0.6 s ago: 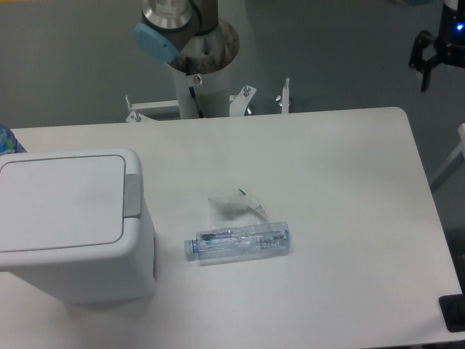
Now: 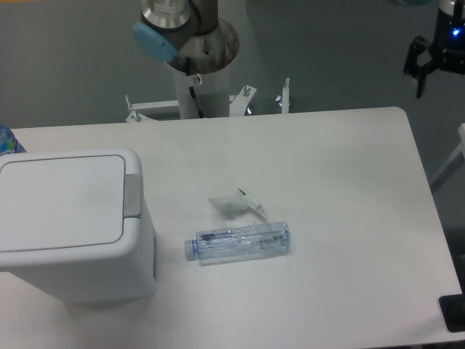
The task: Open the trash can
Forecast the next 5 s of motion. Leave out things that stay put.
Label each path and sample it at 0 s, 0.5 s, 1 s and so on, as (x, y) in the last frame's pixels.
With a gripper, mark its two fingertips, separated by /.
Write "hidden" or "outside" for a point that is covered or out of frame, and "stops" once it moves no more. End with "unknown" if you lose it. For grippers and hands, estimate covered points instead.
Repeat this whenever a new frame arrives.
white trash can lid: (61, 202) (61, 202) (61, 202) (61, 202) (61, 202) (61, 202) (61, 202) (61, 202) (61, 202) (61, 202) (43, 190)
gripper: outside/(429, 91) (436, 143)/(379, 139) (377, 169)/(323, 170) (331, 177)/(277, 178) (257, 179)/(203, 175) (230, 190)/(177, 186) (206, 197)/(151, 191) (201, 198)/(147, 192) (190, 205)/(136, 198) stops

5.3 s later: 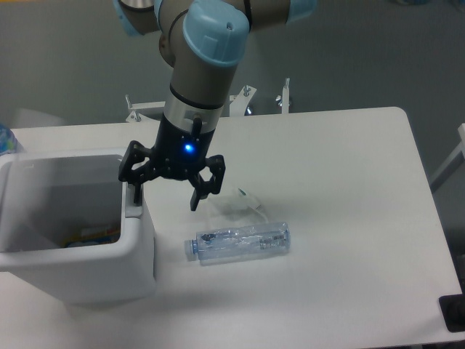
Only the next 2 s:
white trash can lid: (20, 174) (4, 195) stops
gripper: (190, 207)/(137, 200) (191, 206)/(137, 199) (266, 191)/(205, 196) (377, 161)/(313, 176) (439, 135)/(375, 143)

